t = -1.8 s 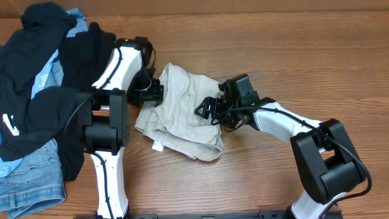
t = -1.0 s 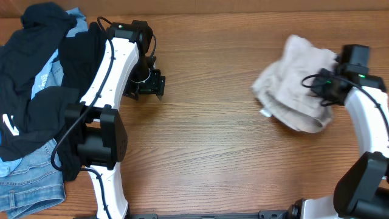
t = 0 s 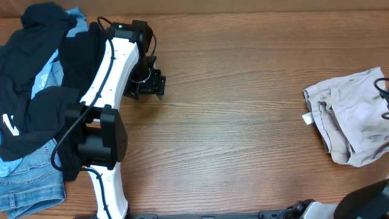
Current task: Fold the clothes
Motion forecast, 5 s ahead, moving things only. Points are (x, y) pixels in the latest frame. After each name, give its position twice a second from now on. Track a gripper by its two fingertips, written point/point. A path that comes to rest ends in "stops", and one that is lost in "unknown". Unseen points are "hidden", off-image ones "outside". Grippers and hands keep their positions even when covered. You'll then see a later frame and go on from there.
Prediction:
folded beige shorts: (351, 117) (351, 117) (351, 117) (342, 114) (341, 112) (340, 111) (339, 113) (339, 114) (339, 114) (340, 114) (348, 118)
robot's right gripper: (387, 92)/outside (339, 87)/(351, 98) (343, 87)/(343, 87) (314, 83)/(320, 87) (351, 74)/(357, 90) (338, 75)/(342, 91) (314, 67)/(326, 80) (379, 73)/(376, 91) (366, 91)/(362, 109) (292, 83)/(315, 94) (311, 124)/(338, 136)

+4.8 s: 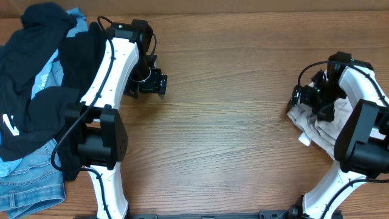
folded beige shorts: (341, 116) (357, 121) (359, 125) (359, 127) (359, 127) (358, 128) (359, 128) (358, 129) stops
robot's left gripper: (139, 97)/(163, 97) (139, 98)/(164, 97) (139, 98)/(164, 98) (139, 100)/(164, 100) (138, 102)/(163, 102) (139, 101)/(164, 101) (139, 100)/(164, 100) (138, 101)/(164, 101) (139, 100)/(163, 101) (109, 69)/(143, 64) (75, 117)/(117, 112)
robot's right gripper: (289, 108)/(314, 120) (320, 125)/(348, 140) (316, 107)/(341, 120) (315, 116)/(336, 127) (323, 126)/(325, 127) (334, 138)/(334, 138) (309, 145)/(317, 150) (327, 109)/(331, 115) (327, 122)/(329, 131) (290, 84)/(319, 88) (294, 118)/(330, 120)

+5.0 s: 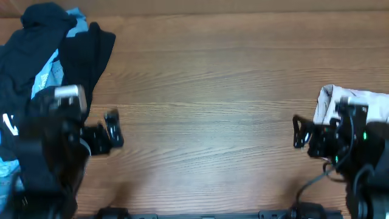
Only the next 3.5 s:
robot's left gripper: (75, 117)/(117, 112) (84, 157)/(122, 149) (84, 157)/(122, 149) (84, 157)/(122, 149) (84, 157)/(122, 149) (95, 136)/(127, 130) (105, 130)/(136, 128) (106, 130)/(136, 128)
robot's right gripper: (294, 118)/(330, 120) (294, 129)/(330, 131) (285, 133)/(321, 128) (265, 131)/(295, 122) stops

